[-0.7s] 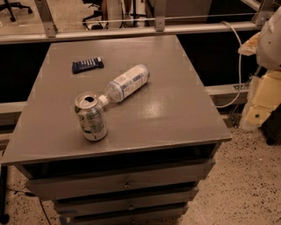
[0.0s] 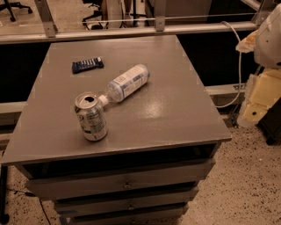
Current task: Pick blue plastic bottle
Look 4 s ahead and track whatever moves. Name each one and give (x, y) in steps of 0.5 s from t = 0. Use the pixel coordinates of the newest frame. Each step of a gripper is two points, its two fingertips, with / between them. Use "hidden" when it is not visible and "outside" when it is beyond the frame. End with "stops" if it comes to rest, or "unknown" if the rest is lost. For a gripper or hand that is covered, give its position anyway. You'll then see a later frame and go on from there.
clear plastic bottle with blue label: (126, 84) (126, 84) (126, 84) (126, 84) (126, 84) (126, 84) (124, 82) (124, 75) (131, 62)
robot gripper: (237, 48)/(244, 125) (205, 43)/(217, 111) (173, 37)/(190, 98) (146, 41)/(170, 96) (125, 45)/(152, 96) (121, 55)/(145, 97) (123, 62)/(140, 91) (129, 60)/(140, 80) (140, 46)/(147, 69)

